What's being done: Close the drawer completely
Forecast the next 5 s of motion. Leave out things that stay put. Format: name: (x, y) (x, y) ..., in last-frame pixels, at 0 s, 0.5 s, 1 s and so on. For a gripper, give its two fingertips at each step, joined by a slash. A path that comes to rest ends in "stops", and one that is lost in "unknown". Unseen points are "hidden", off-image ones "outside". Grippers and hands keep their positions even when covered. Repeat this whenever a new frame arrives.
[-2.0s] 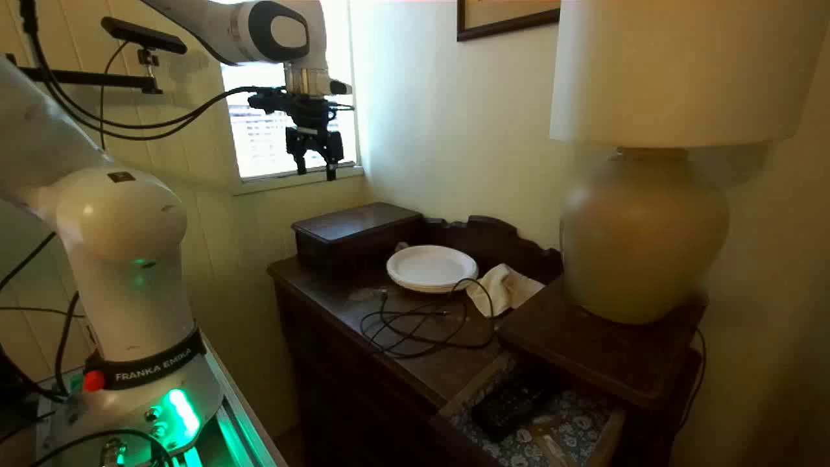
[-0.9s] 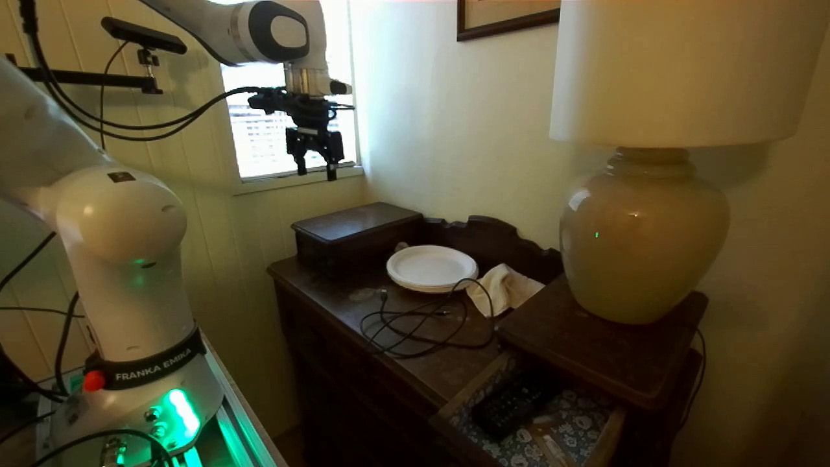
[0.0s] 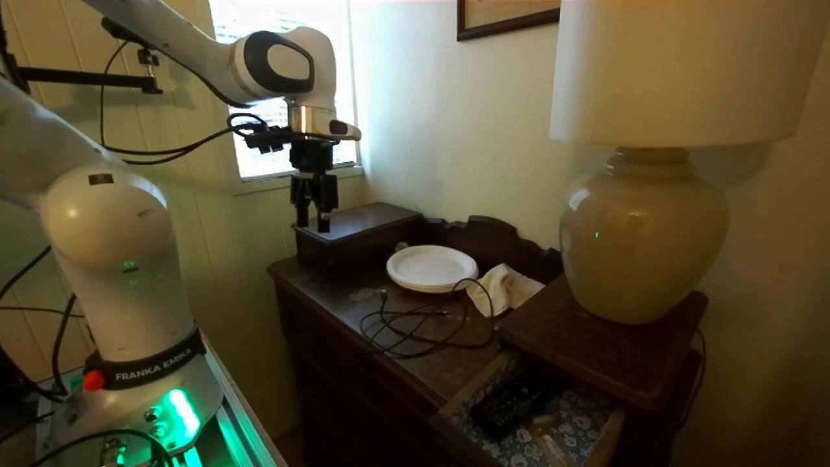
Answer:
gripper: (324, 232)/(305, 227) (325, 232)/(306, 228) (336, 236)/(319, 232) (365, 261)/(346, 254) (367, 315)/(346, 298) (361, 391)/(336, 369) outside/(362, 444) outside/(366, 437) outside/(378, 440) outside outside

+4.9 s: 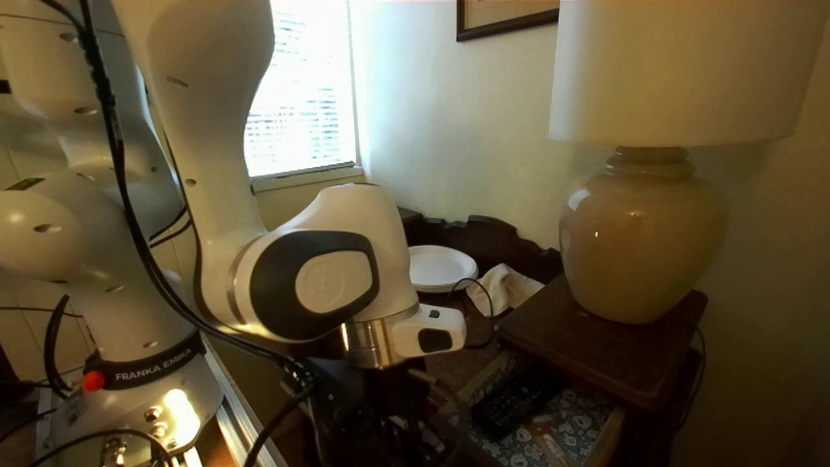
small wooden drawer with floral lining: (529, 420) (529, 420) (529, 420) (529, 420) (530, 420) (537, 417) (553, 405) (559, 400) (565, 396) stops
gripper: outside outside outside outside outside outside (524, 417)/(523, 417) (533, 419)/(532, 419) (538, 403)/(538, 403) (546, 394)/(545, 394) (546, 393)/(546, 393)

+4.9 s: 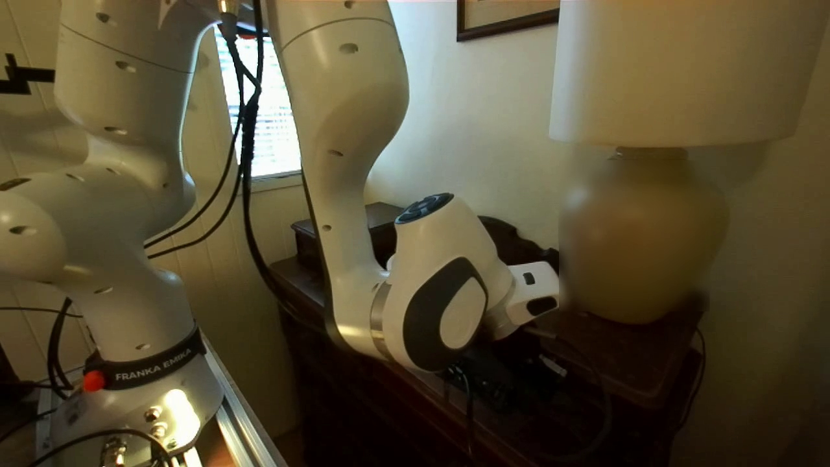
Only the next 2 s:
gripper: (546, 394)/(545, 394) (546, 393)/(546, 393) (501, 413)/(500, 412) (439, 417)/(423, 405) (409, 392)/(372, 360)

